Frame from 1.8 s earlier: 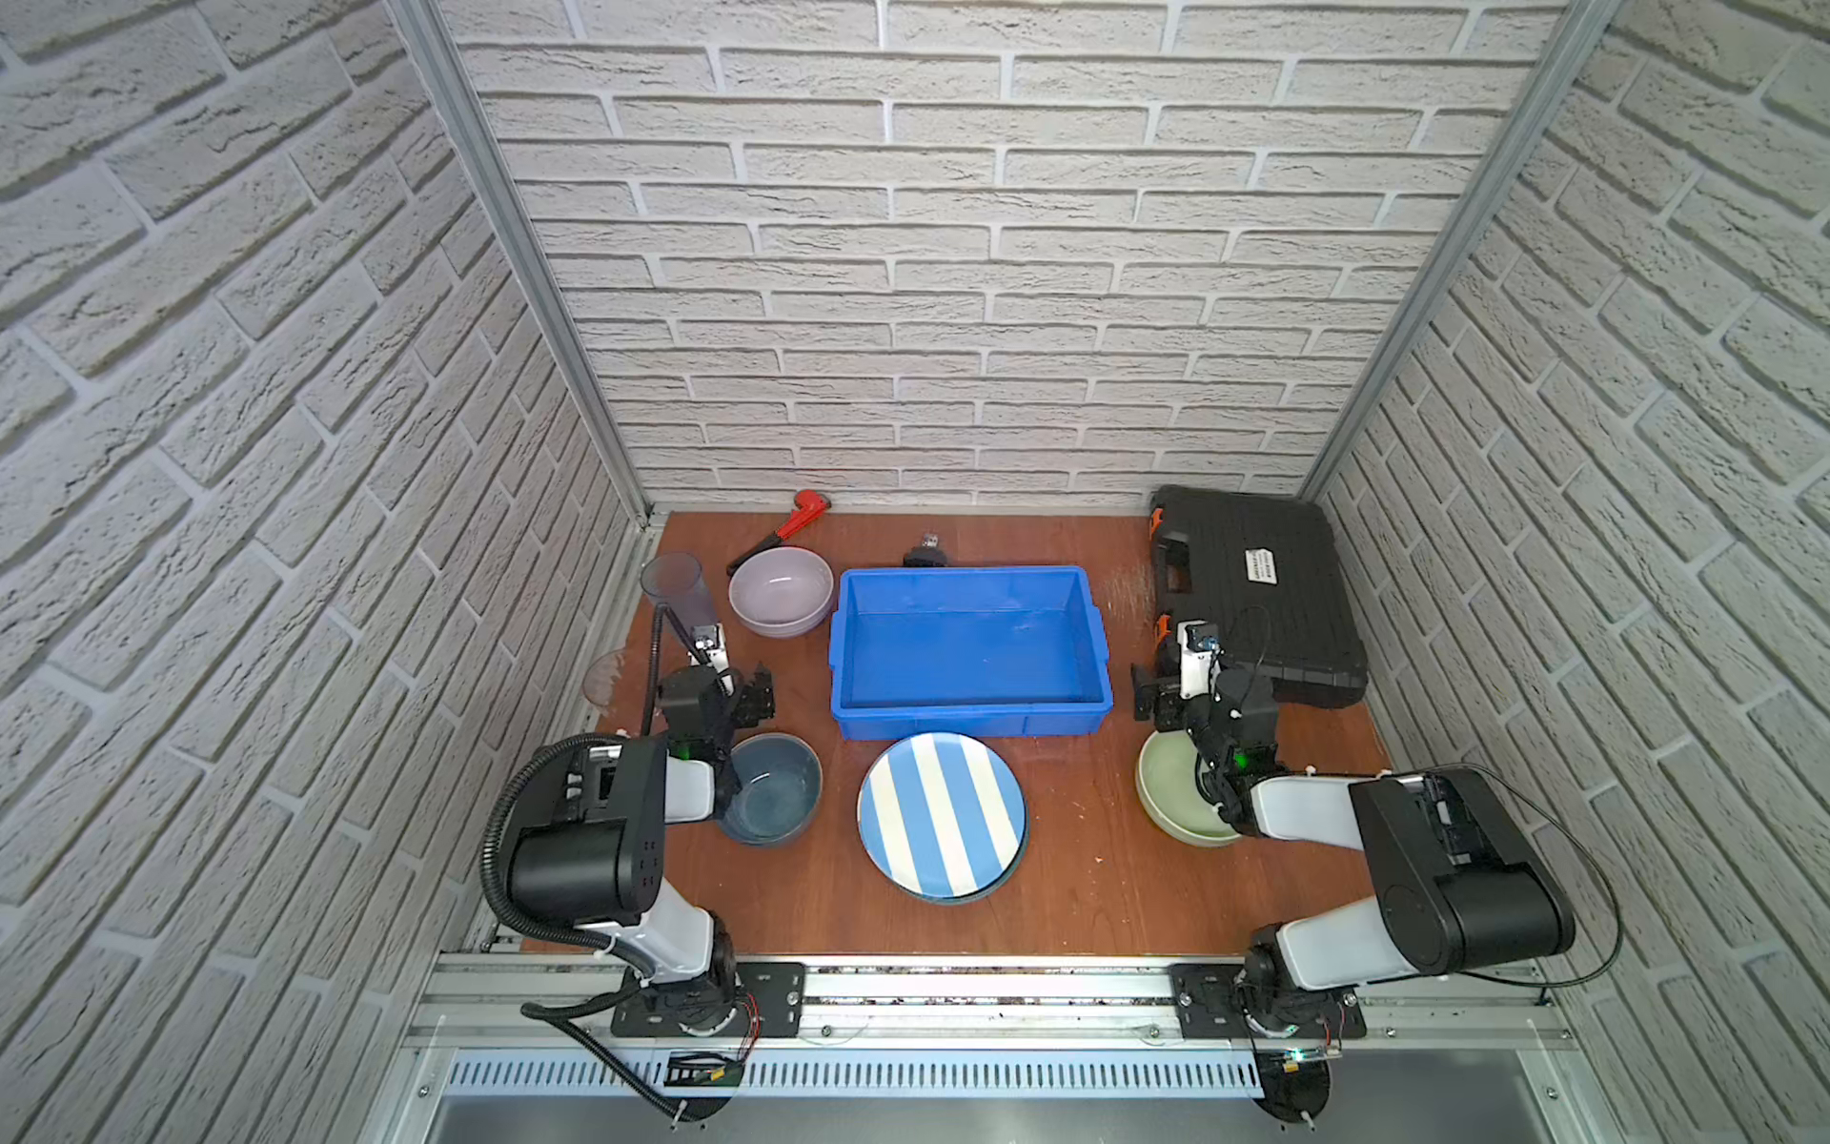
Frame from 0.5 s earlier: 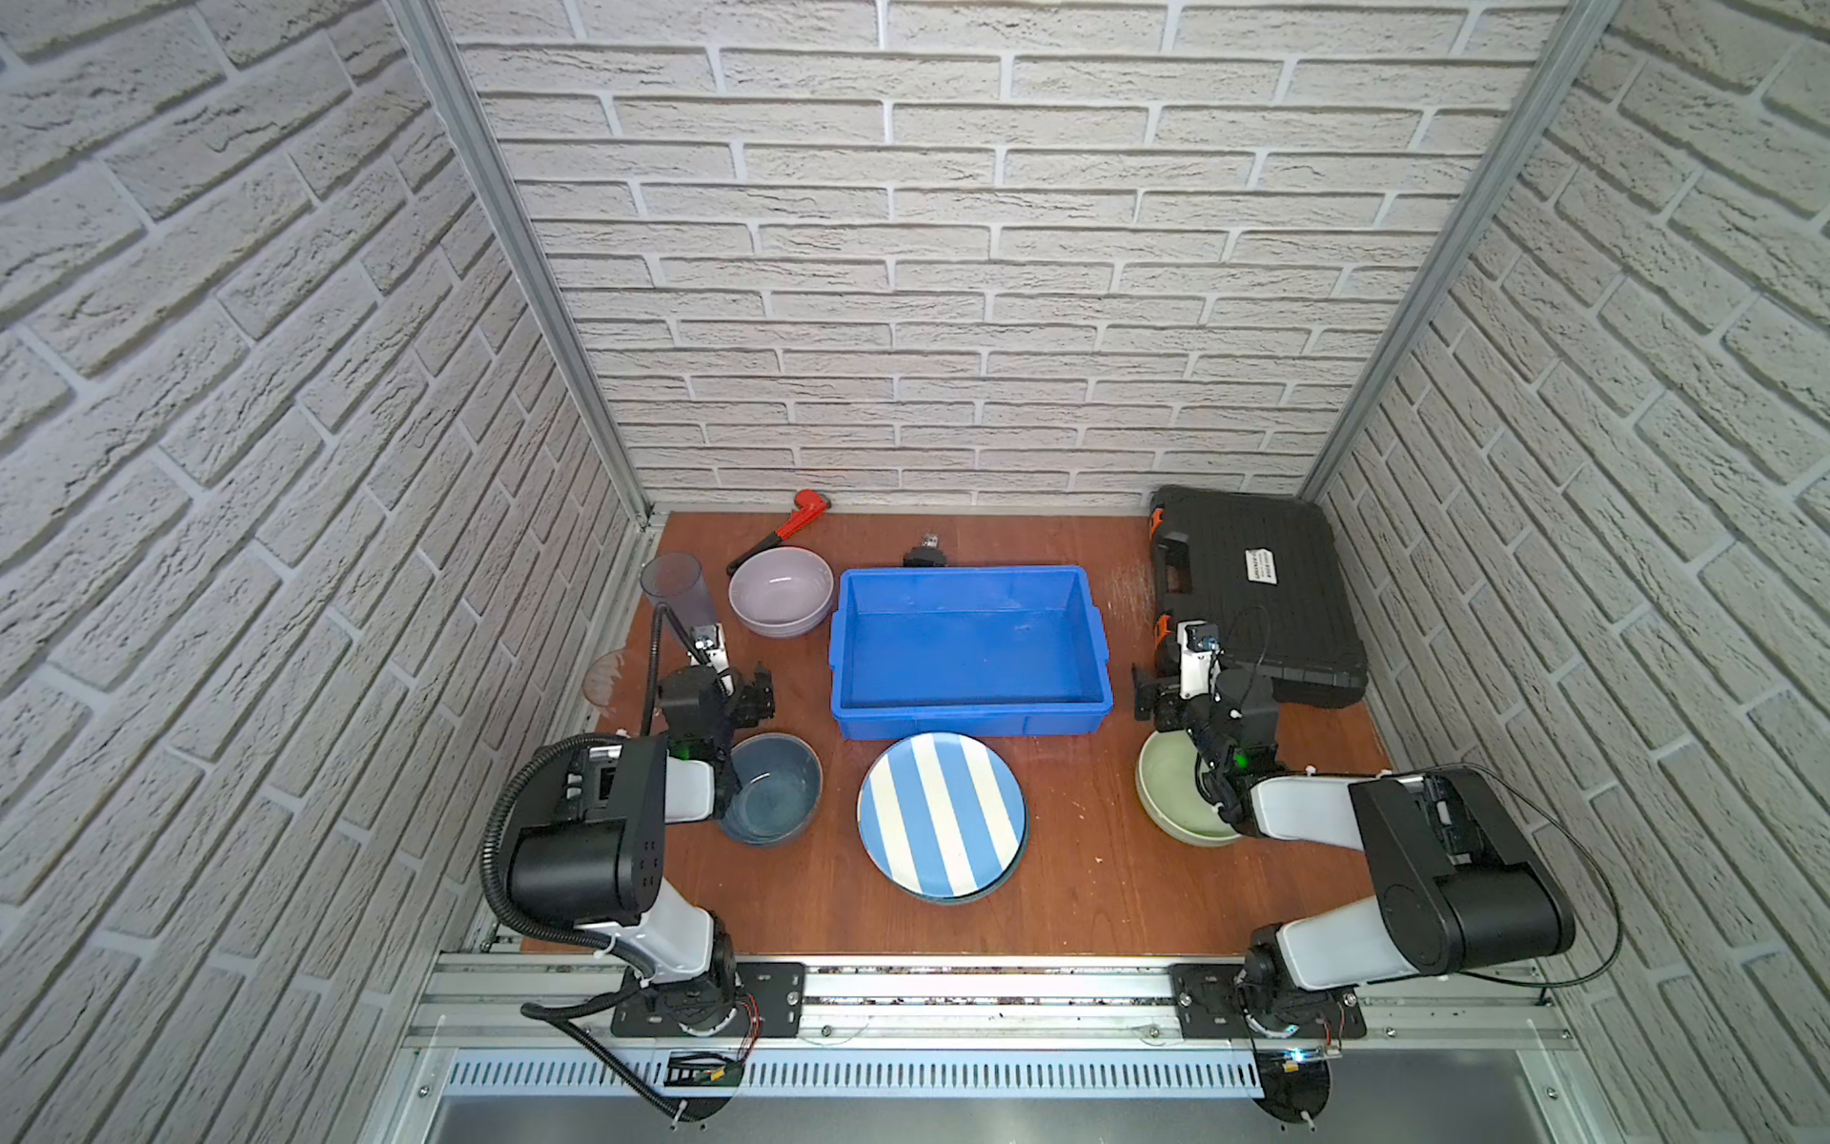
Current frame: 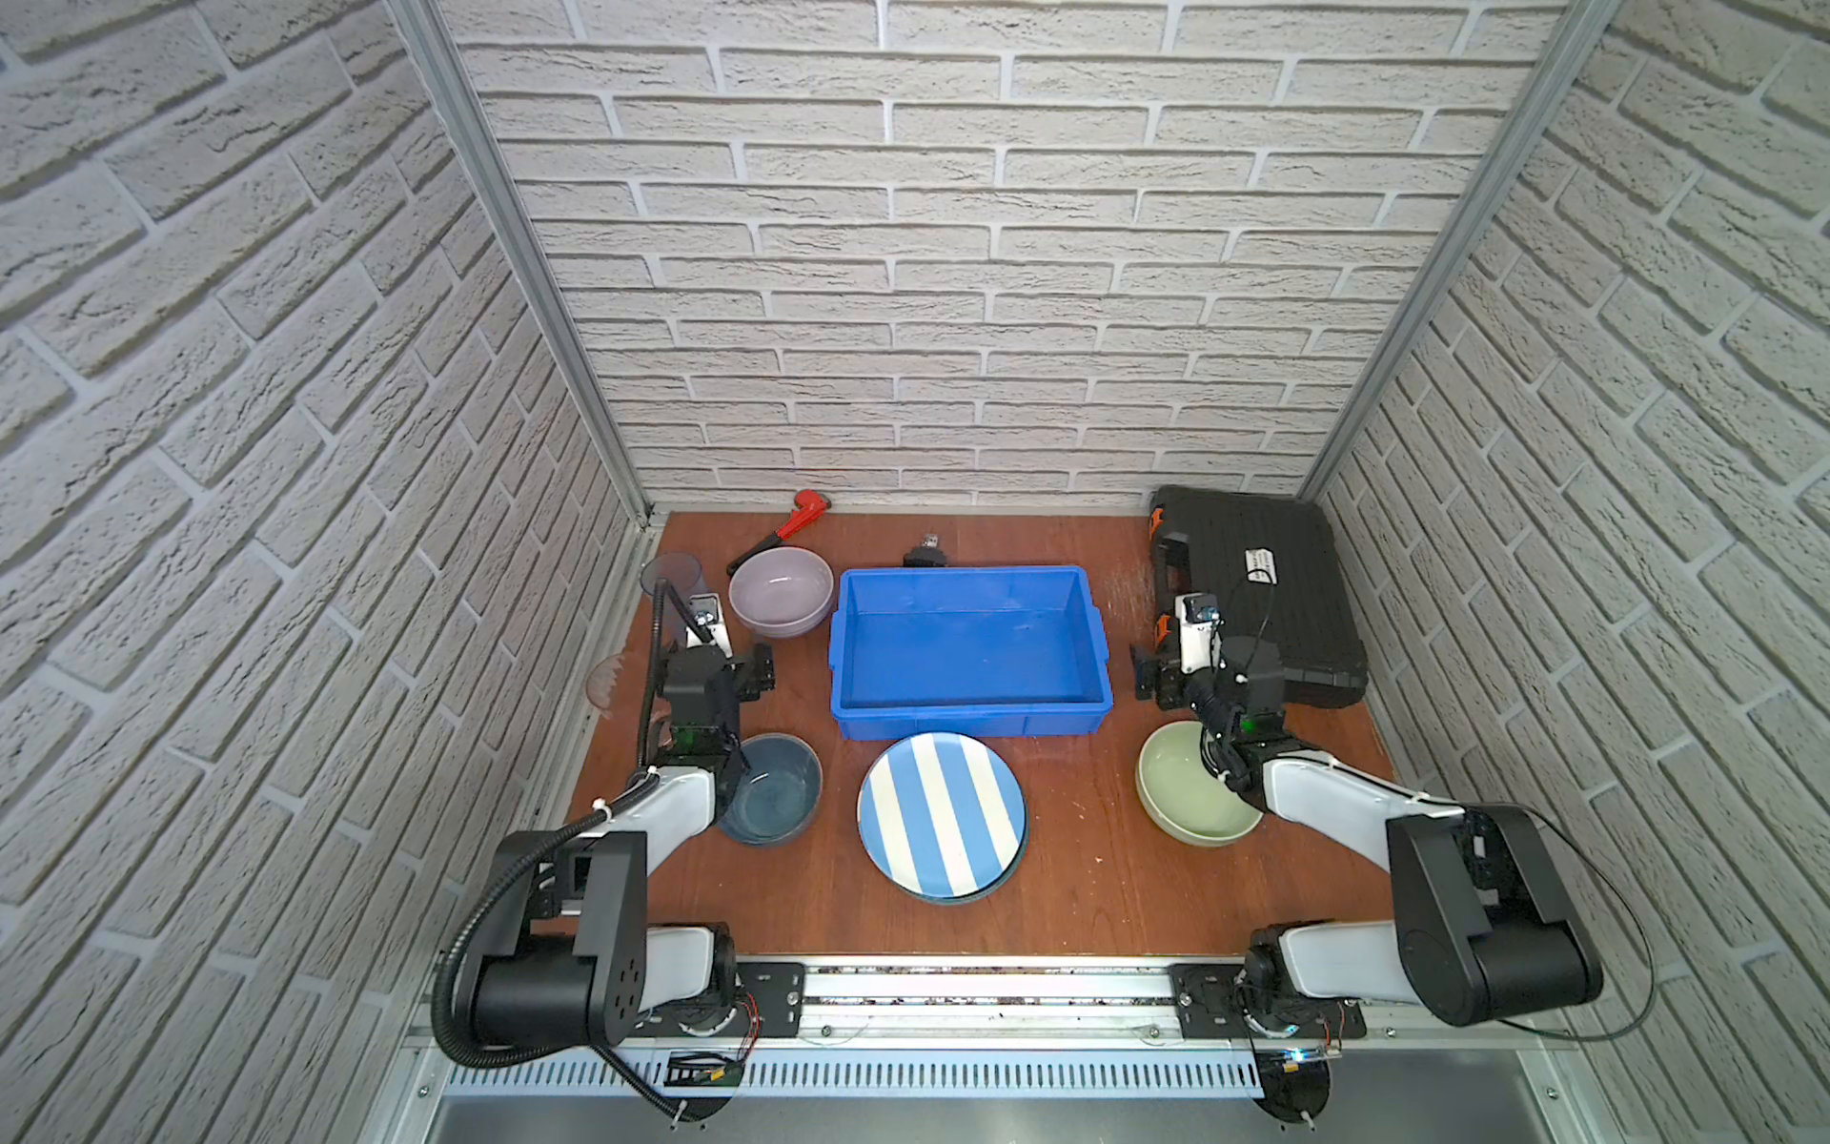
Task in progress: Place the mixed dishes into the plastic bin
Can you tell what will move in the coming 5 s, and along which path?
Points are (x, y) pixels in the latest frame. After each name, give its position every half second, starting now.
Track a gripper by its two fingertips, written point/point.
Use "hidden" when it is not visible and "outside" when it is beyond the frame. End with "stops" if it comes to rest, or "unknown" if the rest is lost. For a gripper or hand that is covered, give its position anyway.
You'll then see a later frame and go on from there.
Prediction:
robot's left gripper: (679, 646)/(750, 633) (711, 611)/(788, 605) (751, 686)/(821, 680) (824, 779)/(874, 772) (835, 812)/(879, 806) (849, 814)/(884, 809) (851, 819)/(881, 815) (854, 822)/(875, 820) (857, 822)/(872, 821) stops
robot's right gripper: (1134, 647)/(1197, 637) (1134, 634)/(1195, 624) (1098, 697)/(1140, 686) (1051, 795)/(1084, 786) (1013, 826)/(1039, 820) (1004, 822)/(1028, 819) stops

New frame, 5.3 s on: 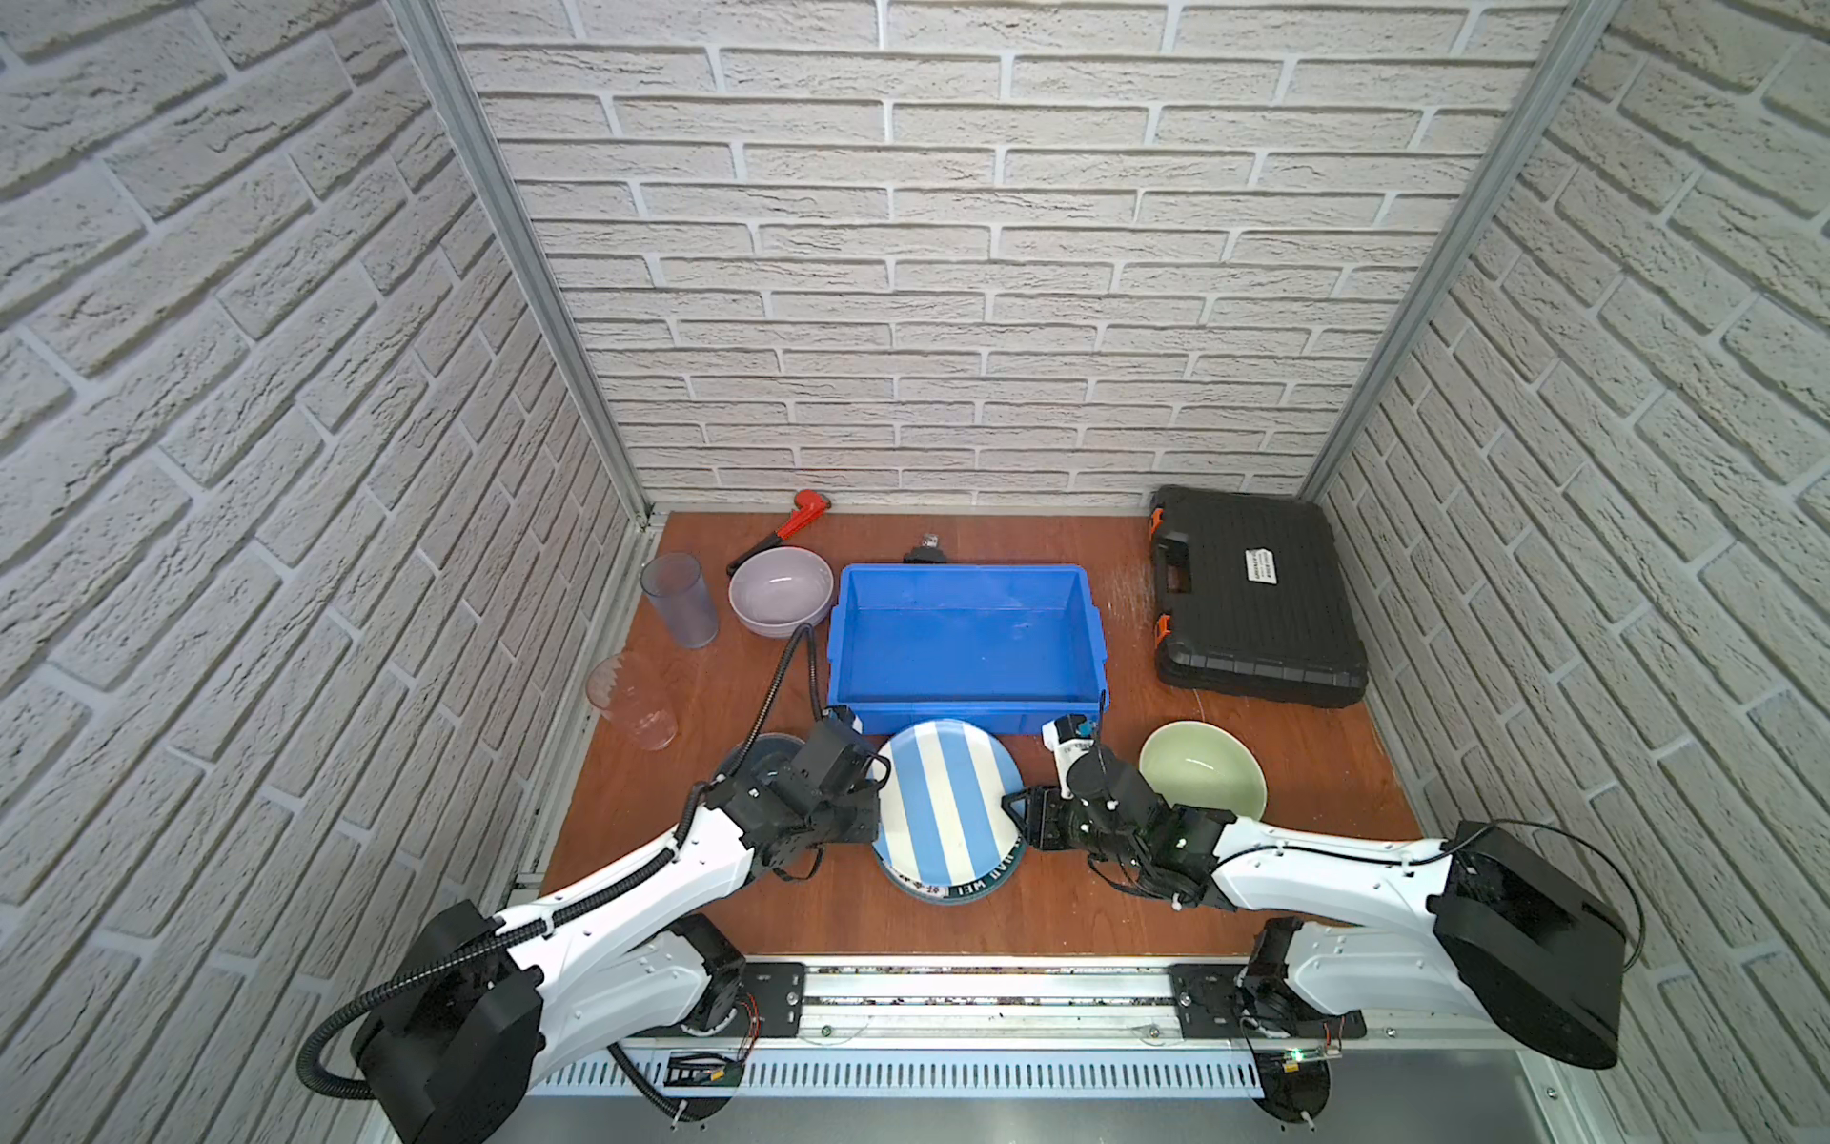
blue and white striped plate: (946, 801) (944, 803) (944, 809) (956, 806) (960, 802) (954, 777) (966, 686) (966, 621) (944, 626) (918, 638) (921, 643)
robot's left gripper: (866, 811)/(870, 810) (865, 807)/(868, 806) (862, 808)/(866, 808) (870, 822)/(874, 822) (855, 824)/(871, 823) (824, 770)/(871, 766) (776, 694)/(818, 682) (802, 669)/(830, 662) (823, 662)/(840, 658) (840, 656)/(847, 654) (845, 657)/(851, 656)
robot's right gripper: (1002, 806)/(1021, 806) (1004, 817)/(1020, 817) (1001, 821)/(1015, 820) (982, 813)/(990, 812) (999, 812)/(1001, 812) (990, 788)/(993, 787) (1005, 696)/(1009, 695) (998, 632)/(1001, 633) (969, 634)/(973, 634) (944, 648)/(947, 649) (941, 649)/(946, 651)

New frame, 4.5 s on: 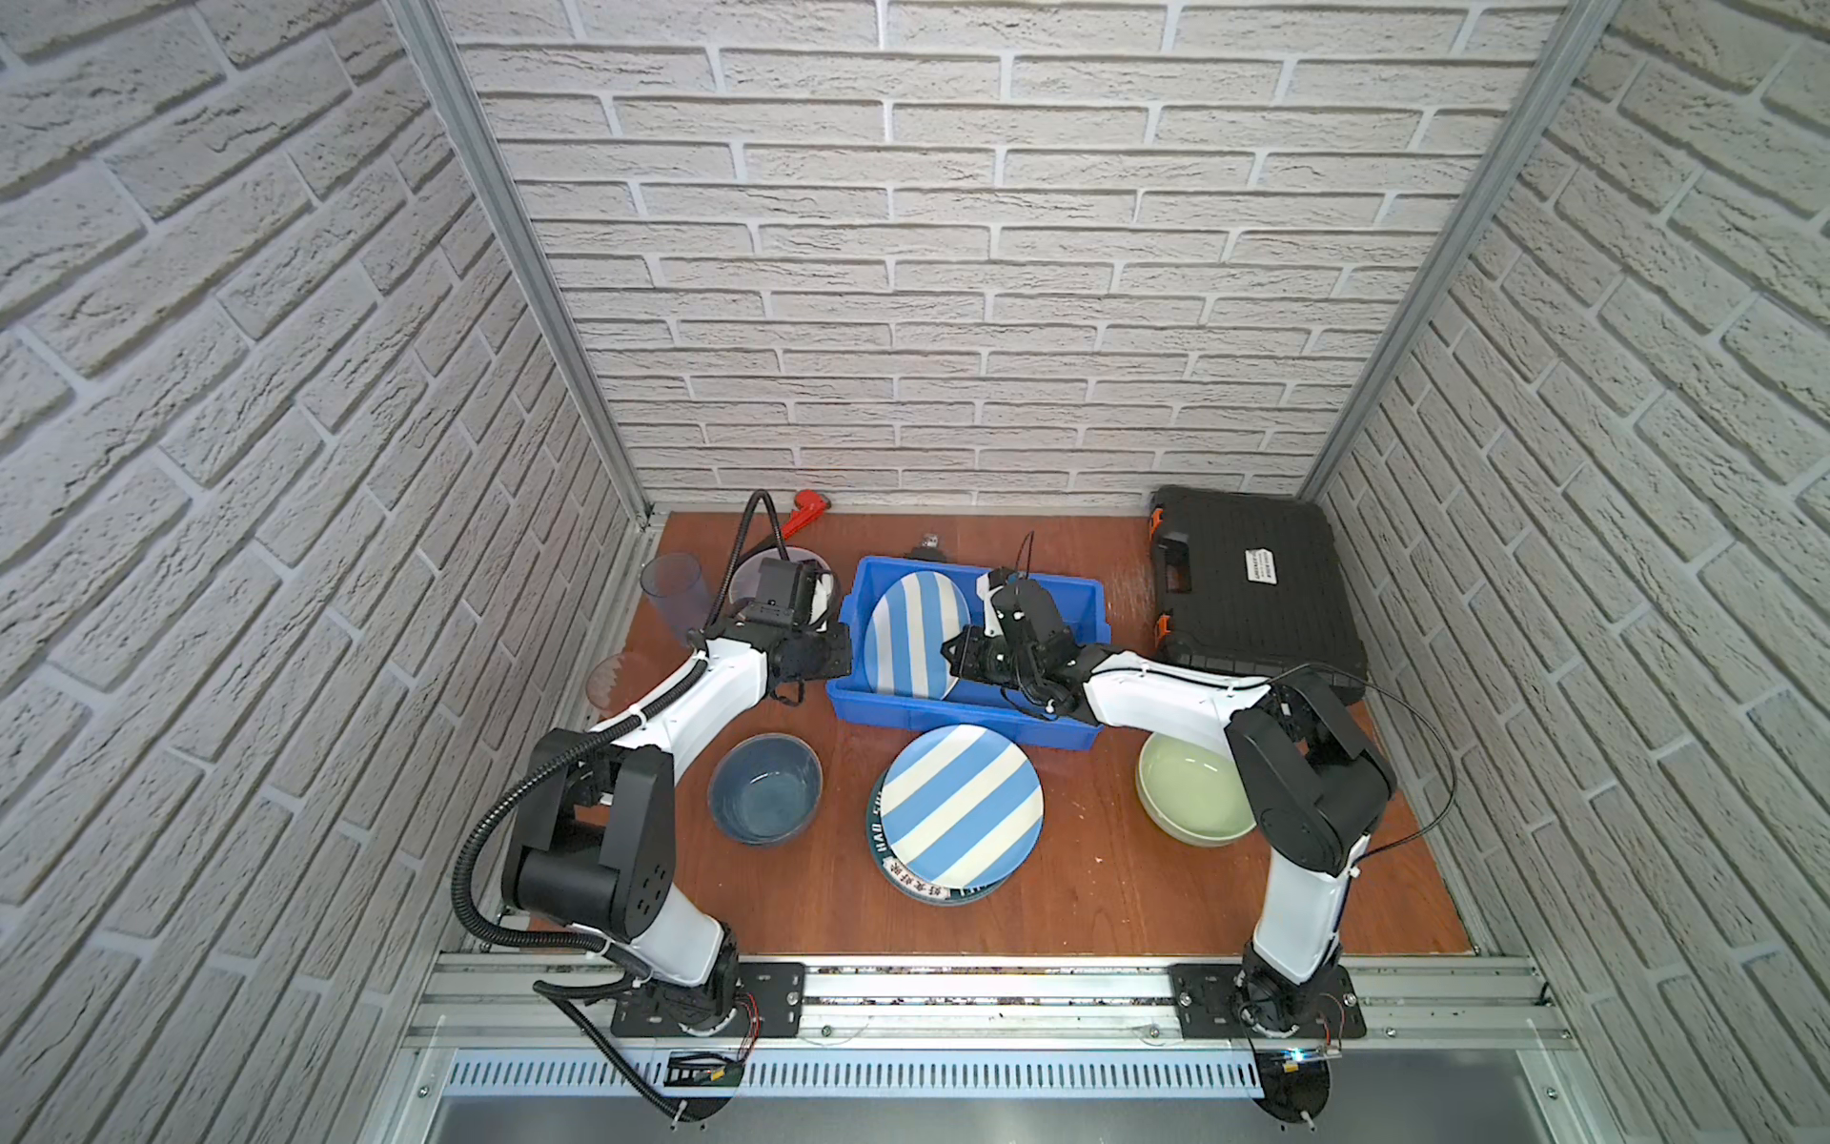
robot's left gripper: (840, 656)/(847, 654) (845, 657)/(851, 656) (846, 663)/(852, 661) (844, 669)/(850, 668) (844, 672)/(850, 670) (843, 675)/(850, 674) (832, 670)/(852, 666) (839, 681)/(870, 679) (883, 782)/(902, 782) (885, 796)/(901, 796) (871, 801)/(894, 799)
robot's right gripper: (944, 648)/(947, 649) (941, 649)/(946, 651) (946, 656)/(961, 659) (952, 666)/(974, 668) (956, 669)/(988, 670) (955, 667)/(997, 667) (960, 657)/(1002, 654) (1010, 680)/(1046, 674) (1032, 780)/(1063, 773) (1018, 793)/(1047, 789) (1017, 800)/(1046, 796)

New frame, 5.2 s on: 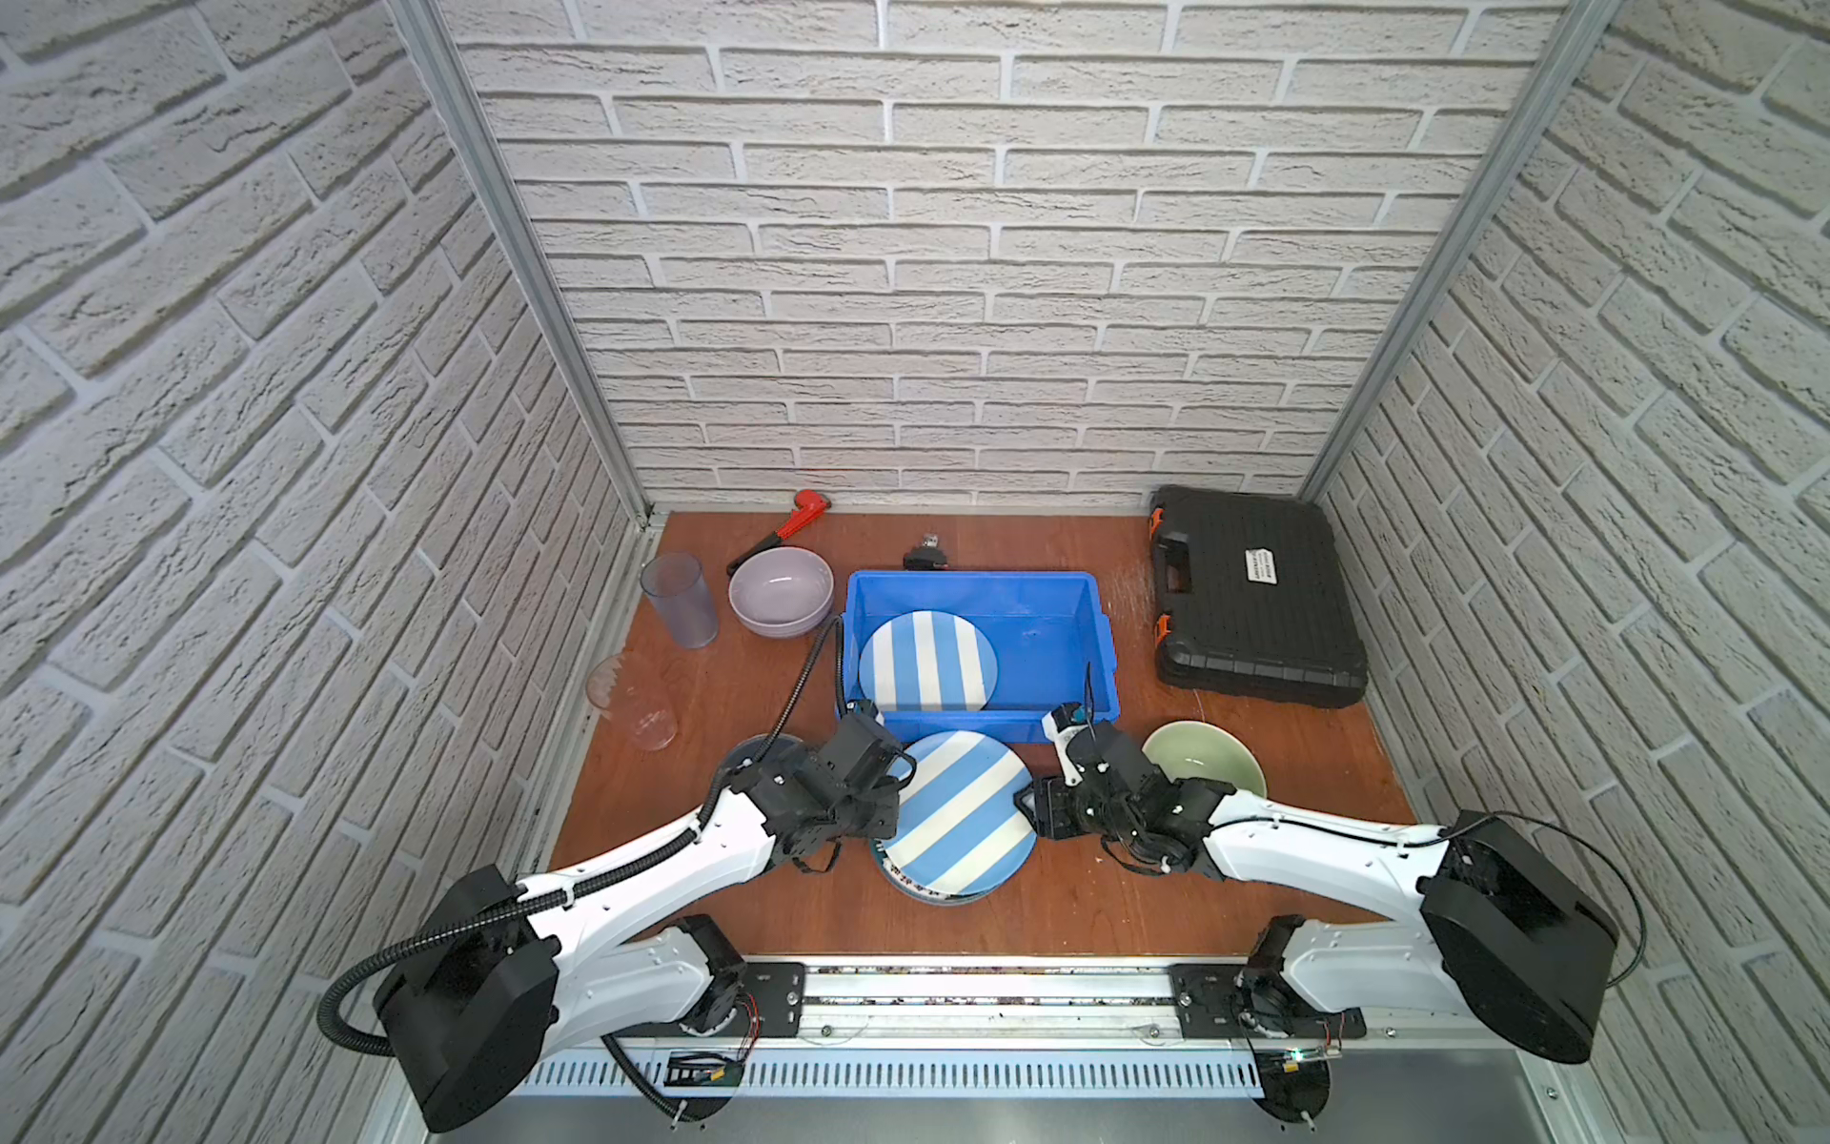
blue and white striped plate: (955, 812) (955, 812) (955, 812) (957, 812) (965, 812) (969, 812) (968, 809) (977, 805) (991, 752) (969, 668) (947, 633)
robot's left gripper: (870, 803)/(894, 802) (868, 810)/(891, 809) (871, 803)/(896, 802) (877, 814)/(901, 814) (887, 813)/(910, 813) (895, 813)/(918, 813) (903, 812)/(925, 812) (896, 794)/(929, 794) (827, 710)/(865, 699) (820, 693)/(851, 684) (835, 681)/(859, 675)
robot's right gripper: (1016, 801)/(1045, 796) (1009, 796)/(1038, 791) (1008, 794)/(1037, 789) (1008, 794)/(1037, 789) (1011, 792)/(1037, 788) (1017, 790)/(1039, 787) (1006, 792)/(1022, 790) (1001, 768)/(1004, 767) (1015, 730)/(1018, 728) (1003, 639)/(1006, 638) (975, 605)/(978, 605)

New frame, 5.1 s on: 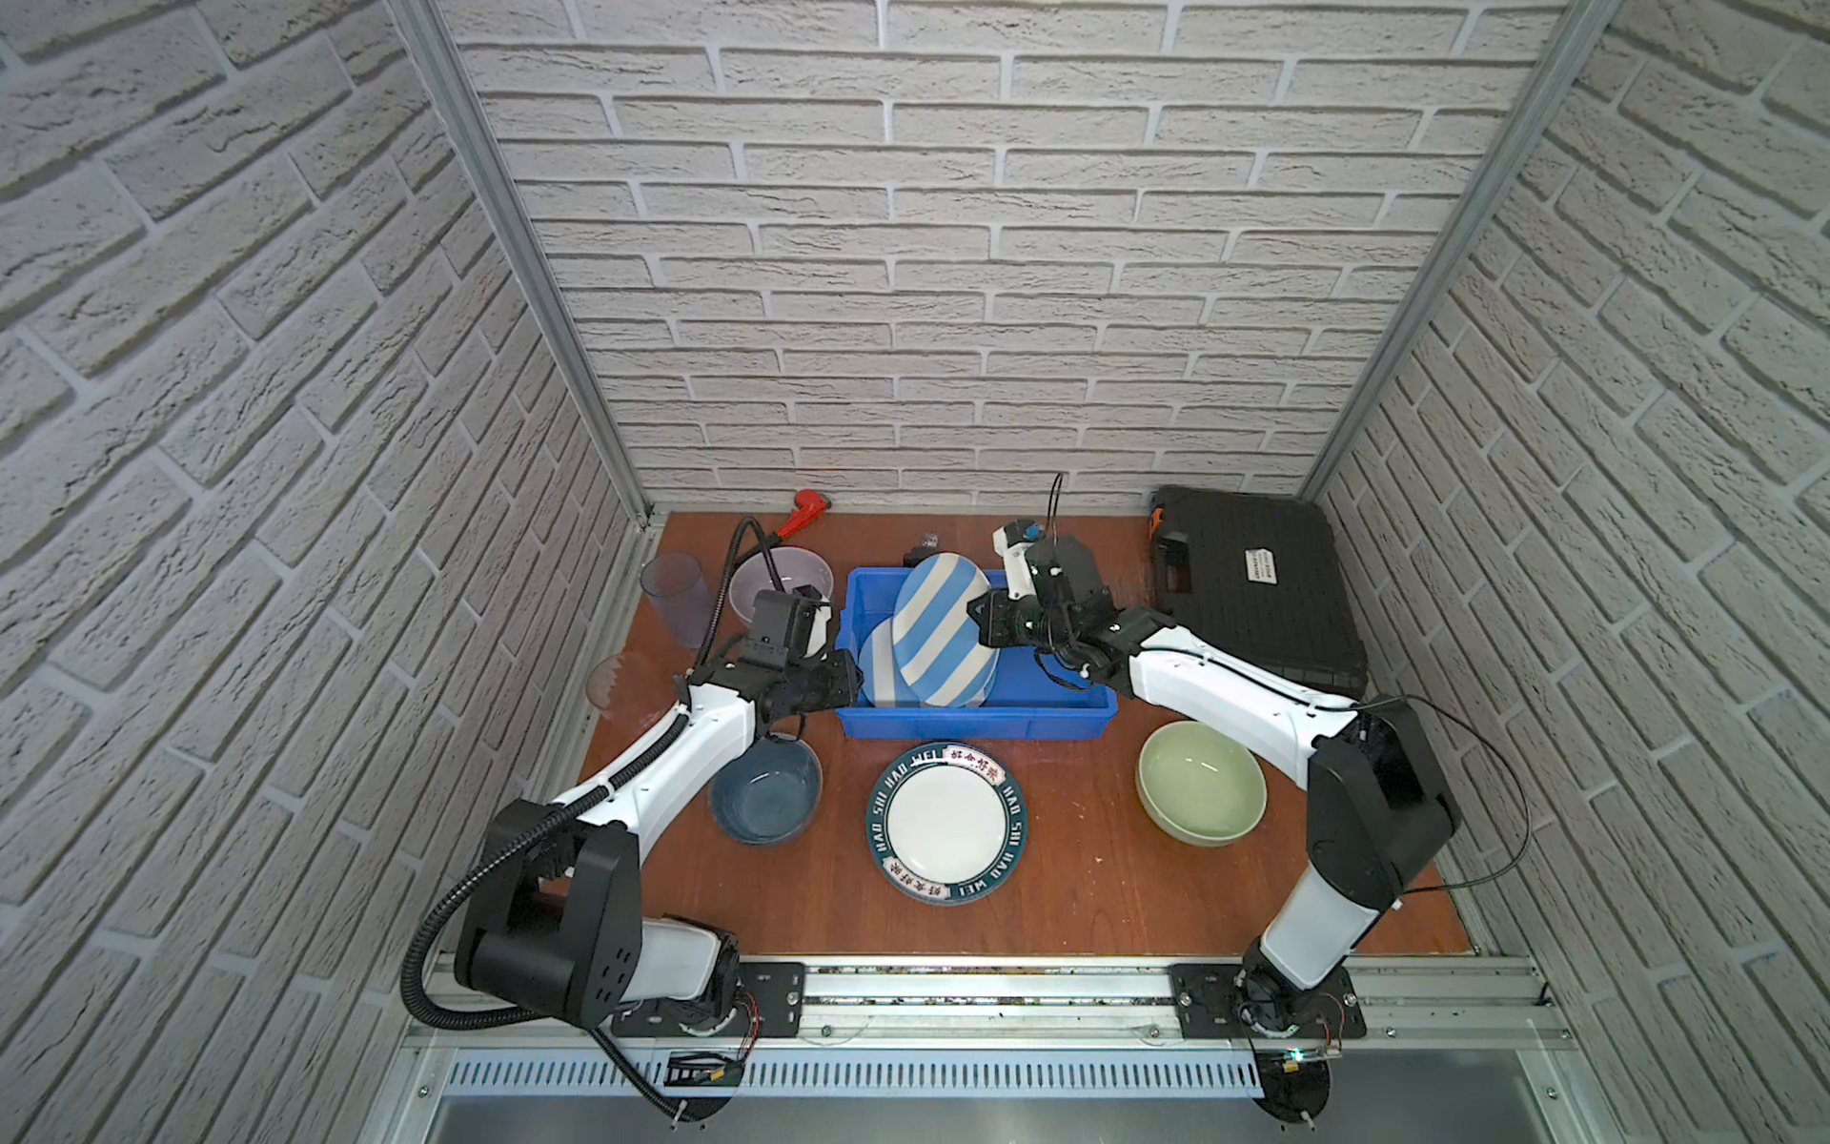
robot's left gripper: (837, 683)/(861, 677) (839, 685)/(862, 679) (840, 684)/(863, 678) (841, 684)/(863, 678) (841, 684)/(864, 678) (843, 685)/(865, 678) (842, 685)/(865, 678) (840, 684)/(864, 677) (818, 678)/(853, 670) (845, 756)/(879, 759) (855, 808)/(877, 809)
robot's right gripper: (969, 607)/(973, 607) (948, 627)/(951, 627) (951, 639)/(965, 640) (963, 641)/(984, 640) (970, 663)/(995, 661) (967, 660)/(1003, 657) (956, 668)/(994, 664) (960, 671)/(1001, 664) (974, 631)/(1016, 622) (1009, 747)/(1043, 731) (1012, 810)/(1038, 803)

